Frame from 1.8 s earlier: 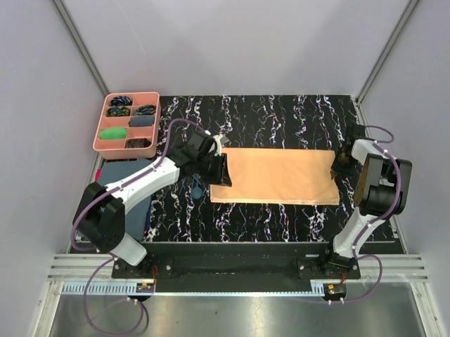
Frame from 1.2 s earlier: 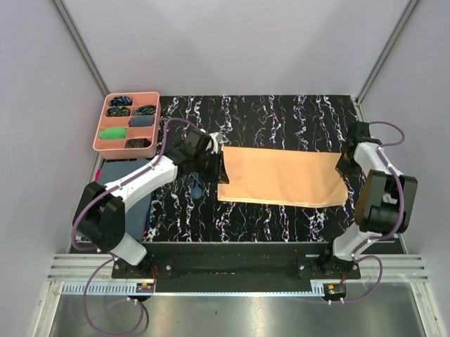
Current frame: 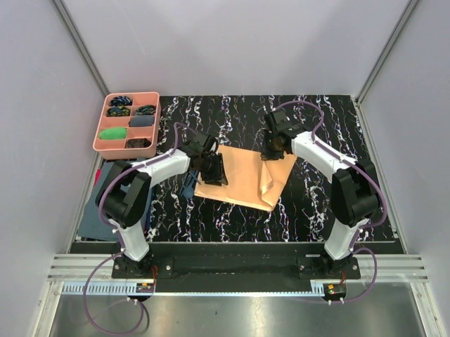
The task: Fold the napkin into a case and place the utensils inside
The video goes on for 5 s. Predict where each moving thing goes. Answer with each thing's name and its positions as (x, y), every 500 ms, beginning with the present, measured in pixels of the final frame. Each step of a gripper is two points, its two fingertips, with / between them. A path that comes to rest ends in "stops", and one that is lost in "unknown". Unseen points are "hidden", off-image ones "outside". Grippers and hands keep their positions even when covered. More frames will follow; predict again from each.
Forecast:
orange napkin: (245, 177) (248, 178) (261, 177) (255, 175) (247, 173) (240, 174) (240, 175) (237, 176) (236, 177) stops
robot's left gripper: (223, 184)/(228, 183) (245, 186)/(250, 185) (237, 177)/(242, 176) (208, 173)/(213, 171) (204, 173)/(210, 171) (206, 180)/(211, 178) (210, 186)/(214, 185) (211, 186)/(214, 185) (206, 188)/(210, 187) (199, 175)/(207, 172) (201, 176)/(210, 172)
robot's right gripper: (264, 159)/(264, 159) (298, 157)/(298, 157) (326, 166)/(326, 166) (268, 155)/(268, 155) (238, 155)/(238, 155) (229, 157)/(229, 157) (228, 161)/(228, 161) (217, 161)/(217, 161) (216, 166)/(216, 166) (215, 167)/(215, 167) (212, 169)/(221, 173)

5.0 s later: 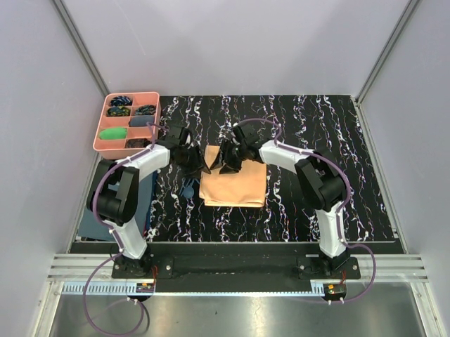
orange napkin: (234, 178) (234, 177) (246, 178) (254, 179) (255, 175) (257, 170) stops
robot's left gripper: (202, 176)/(210, 172) (200, 176)/(208, 172) (207, 174)/(217, 170) (207, 166)/(221, 163) (217, 154)/(228, 153) (218, 182)/(229, 179) (216, 184)/(229, 180) (221, 179)/(231, 176) (220, 183)/(226, 182) (220, 183)/(223, 182) (220, 185)/(221, 184)
robot's right gripper: (212, 169)/(220, 172) (236, 184)/(242, 186) (268, 187)/(273, 190) (277, 163)/(289, 166) (267, 185)/(272, 189) (272, 165)/(280, 168) (273, 184)/(287, 195) (274, 196)/(280, 207) (274, 196)/(278, 205) (273, 200)/(276, 207) (275, 204)/(275, 204)

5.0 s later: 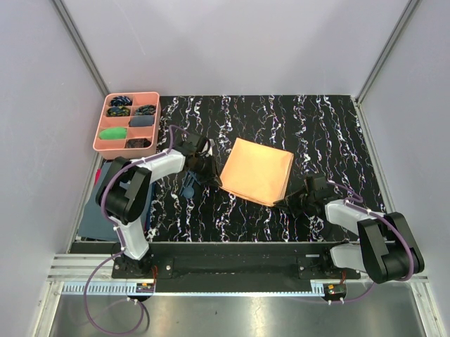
orange napkin: (257, 172) (256, 172) (255, 172) (255, 173) (255, 173) (256, 170) (259, 166) (263, 158) (263, 153) (262, 153) (258, 149)
robot's left gripper: (220, 185)/(221, 184) (221, 182)/(221, 182) (221, 183)/(221, 183) (221, 185)/(221, 185) (220, 187)/(220, 187) (225, 177)/(225, 177) (240, 138)/(240, 138) (248, 113)/(248, 113) (250, 100)/(250, 100) (245, 105)/(245, 105) (245, 94)/(245, 94)
robot's right gripper: (275, 204)/(275, 204) (275, 198)/(275, 198) (273, 198)/(276, 205) (271, 200)/(274, 206) (272, 204)/(272, 204) (276, 182)/(276, 182) (292, 135)/(292, 135) (300, 115)/(300, 115) (298, 117)/(298, 117) (296, 121)/(296, 121) (293, 121)/(293, 121)

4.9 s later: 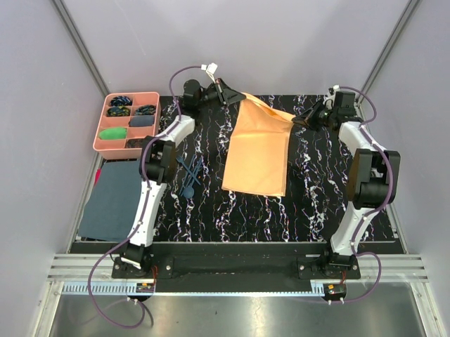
orange napkin: (258, 149) (257, 152) (255, 159) (253, 165) (251, 171) (250, 175) (251, 175) (251, 175) (252, 175) (253, 176) (255, 178)
robot's left gripper: (244, 95)/(244, 95) (243, 105)/(243, 105) (235, 122)/(235, 122) (235, 174)/(235, 174) (227, 196)/(227, 196) (227, 203)/(227, 203) (231, 202)/(231, 202) (233, 203)/(233, 203) (226, 209)/(234, 206) (233, 192)/(234, 192) (228, 206)/(229, 206)
robot's right gripper: (294, 121)/(294, 121) (291, 125)/(291, 125) (286, 143)/(286, 143) (281, 168)/(281, 168) (281, 184)/(281, 184) (282, 192)/(282, 192) (285, 184)/(285, 184) (285, 186)/(285, 186) (286, 185)/(288, 187) (288, 174)/(293, 178) (287, 188)/(289, 190)

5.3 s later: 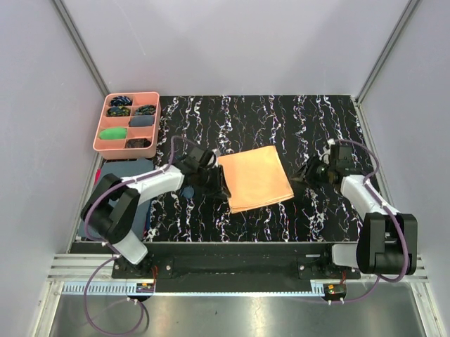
orange napkin: (255, 179) (257, 180) (259, 180) (261, 180) (262, 180) (262, 183) (262, 185) stops
robot's left gripper: (226, 197)/(230, 196) (229, 201)/(231, 200) (226, 186)/(231, 186) (235, 188)/(237, 188) (233, 199)/(235, 199) (235, 201)/(236, 200) (231, 199)/(239, 198) (231, 196)/(233, 196) (233, 201)/(235, 200) stops
robot's right gripper: (291, 178)/(296, 182) (283, 183)/(287, 187) (284, 198)/(288, 203) (275, 179)/(279, 183) (242, 151)/(244, 153) (232, 152)/(234, 153) (253, 152)/(264, 158) (280, 204)/(290, 211) (288, 208)/(297, 215) (291, 212)/(297, 216) (293, 213)/(295, 214)

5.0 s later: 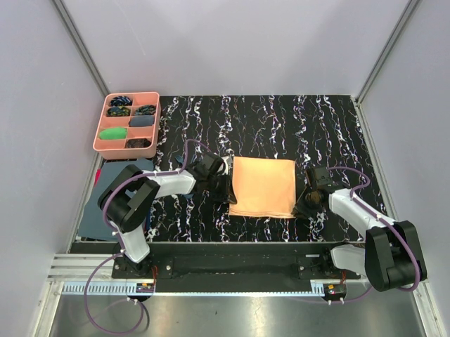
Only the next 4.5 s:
robot's left gripper: (234, 202)/(236, 202) (237, 206)/(239, 206) (237, 211)/(240, 211) (236, 218)/(238, 217) (236, 218)/(238, 218) (215, 197)/(217, 197) (216, 193)/(218, 193) (215, 186)/(219, 184) (219, 171)/(227, 169) (224, 169)/(230, 167)
robot's right gripper: (293, 213)/(294, 214) (297, 211)/(297, 211) (284, 192)/(284, 192) (254, 172)/(254, 172) (240, 168)/(240, 168) (232, 169)/(232, 169) (230, 173)/(230, 173) (224, 170)/(228, 172) (249, 154)/(255, 157) (261, 169)/(264, 171)

